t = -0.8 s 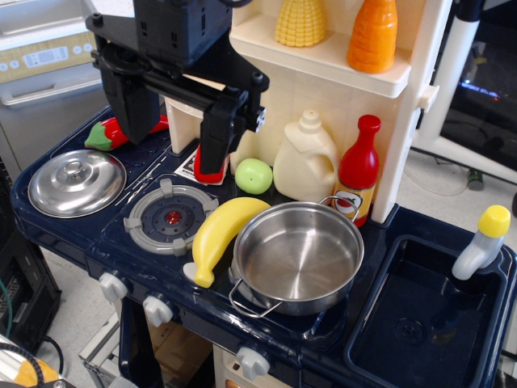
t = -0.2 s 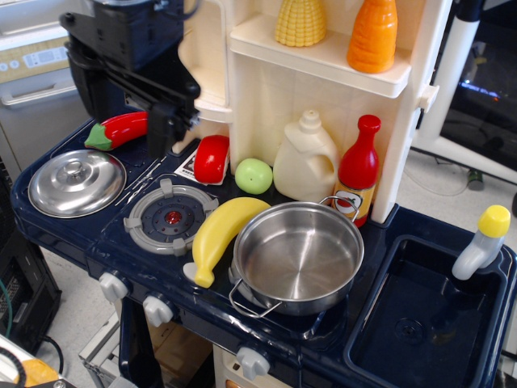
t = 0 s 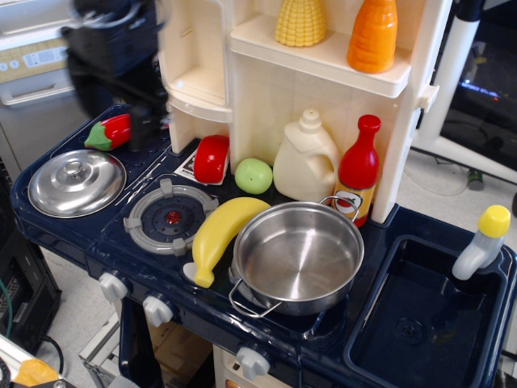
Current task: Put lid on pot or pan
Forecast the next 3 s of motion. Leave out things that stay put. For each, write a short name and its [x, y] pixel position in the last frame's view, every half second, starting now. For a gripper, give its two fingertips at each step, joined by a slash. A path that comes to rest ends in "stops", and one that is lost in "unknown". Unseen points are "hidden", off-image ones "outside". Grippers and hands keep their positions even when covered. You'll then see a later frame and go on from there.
silver pot lid: [78, 183] [78, 183] [78, 183] [76, 183] [67, 186] [94, 187] [179, 213]
black robot gripper: [92, 115]/[138, 150] [97, 112]/[143, 146] [58, 139]/[103, 166] [49, 156]/[86, 176] [54, 168]/[74, 181] [84, 170]/[102, 180] [164, 192]/[188, 202]

